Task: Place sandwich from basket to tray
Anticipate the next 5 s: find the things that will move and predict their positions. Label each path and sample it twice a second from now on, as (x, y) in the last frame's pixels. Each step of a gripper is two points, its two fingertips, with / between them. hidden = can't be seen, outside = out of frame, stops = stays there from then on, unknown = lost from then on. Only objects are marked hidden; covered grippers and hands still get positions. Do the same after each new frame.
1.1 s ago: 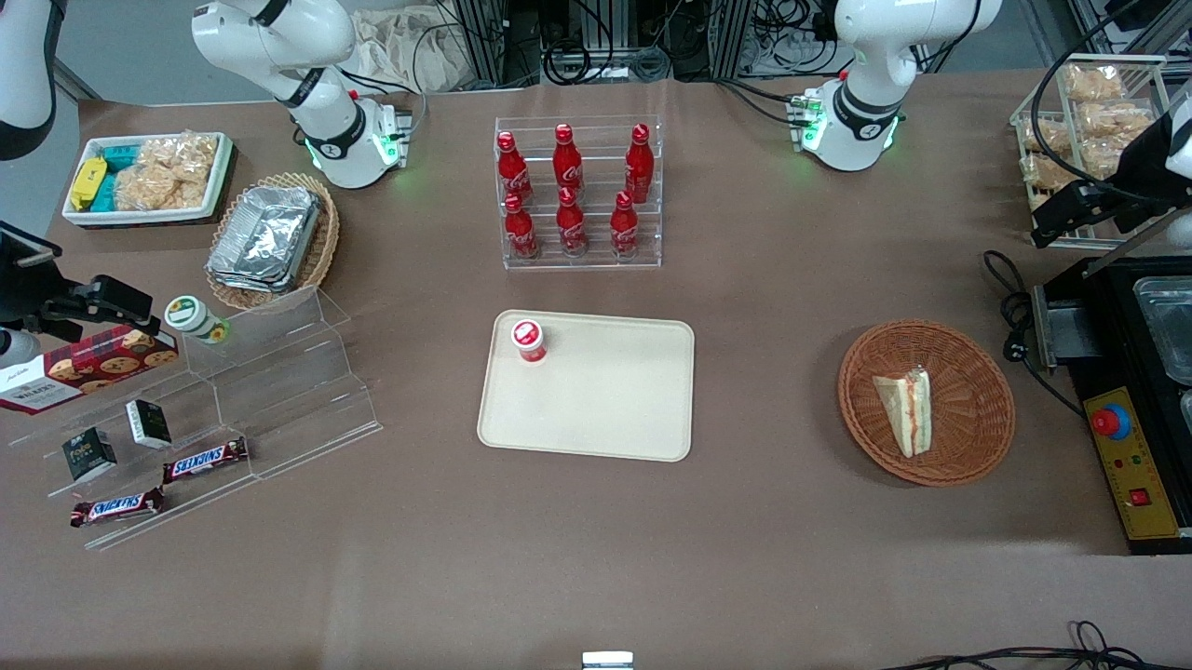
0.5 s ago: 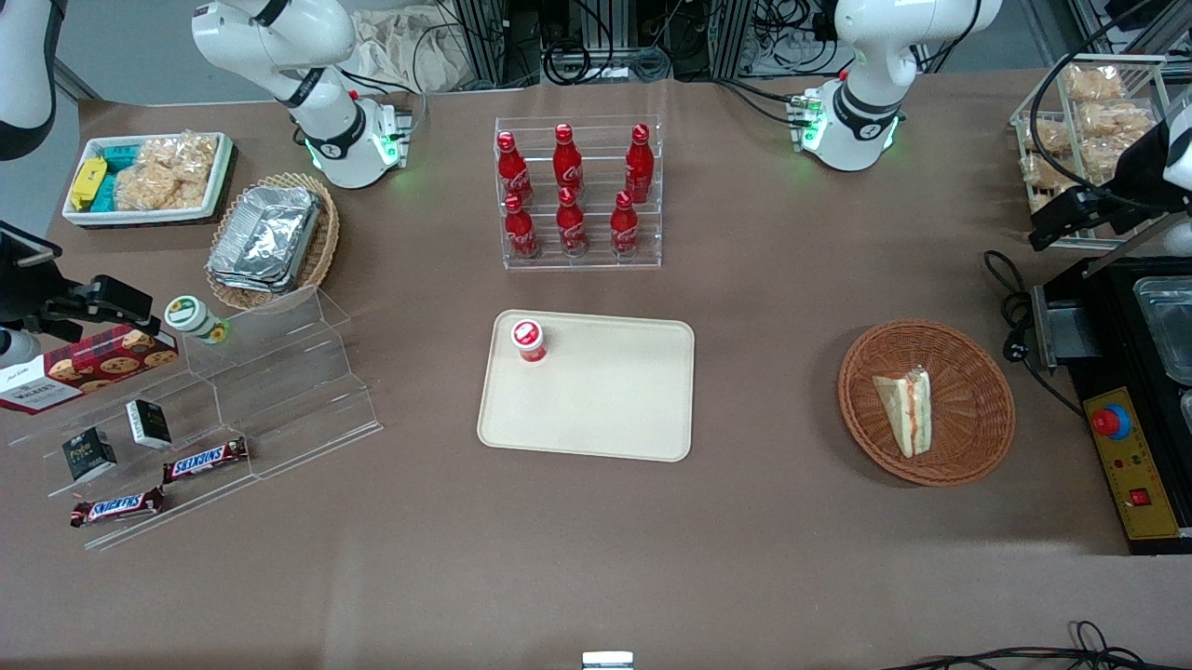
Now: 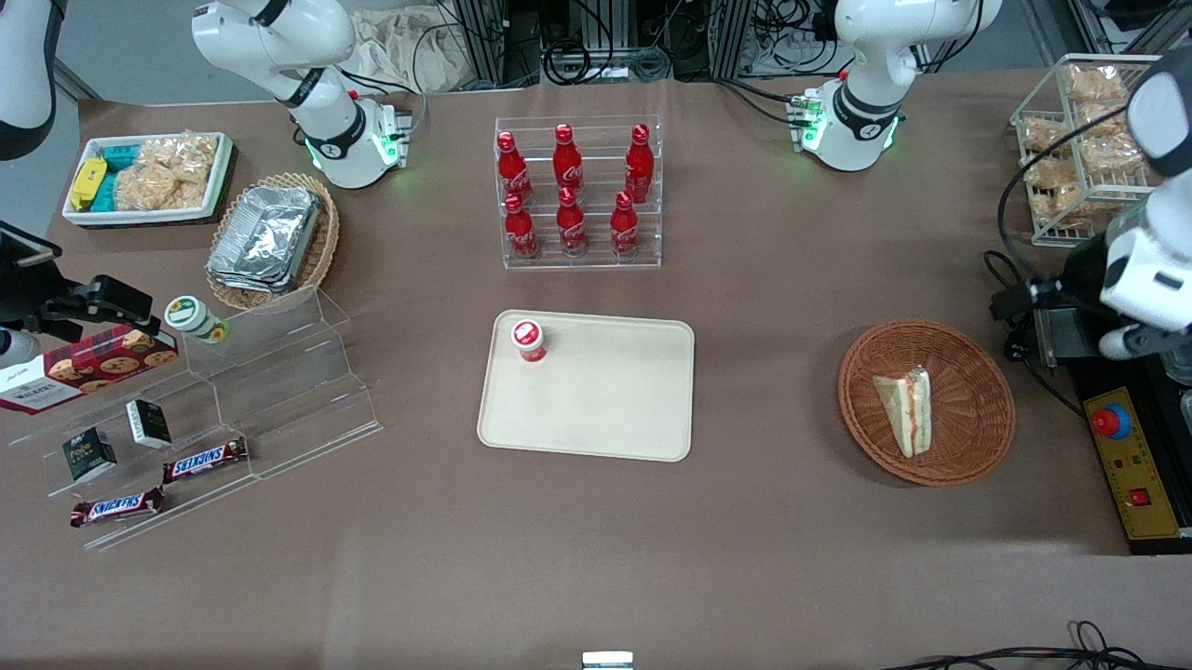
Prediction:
wrapped triangular sandwich: (907, 409) (907, 409) (907, 409) (907, 409) (935, 410) (976, 357) (898, 305) (756, 337) (680, 379) hidden hidden
gripper: (1000, 324)/(1063, 308) (945, 390)/(999, 375) (901, 405)/(950, 393) (894, 407)/(923, 400) (934, 409)/(945, 406) (979, 342)/(993, 340) (886, 269)/(899, 265) (726, 284)/(737, 281) (666, 361)/(675, 358) (654, 387)/(663, 384) (638, 401)/(670, 387)

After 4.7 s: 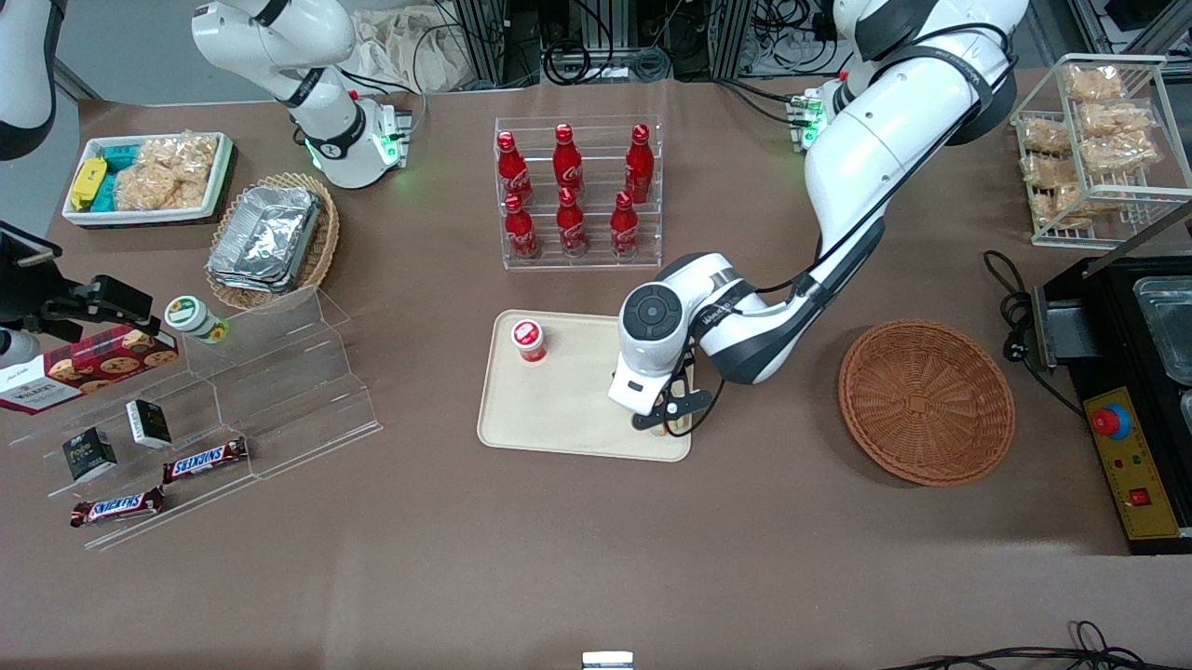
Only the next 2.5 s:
gripper: (649, 391)/(662, 386) (635, 404)/(678, 380) (706, 388)/(754, 345) (805, 381)/(859, 340) (920, 357)/(987, 329) (981, 317)/(1052, 301)

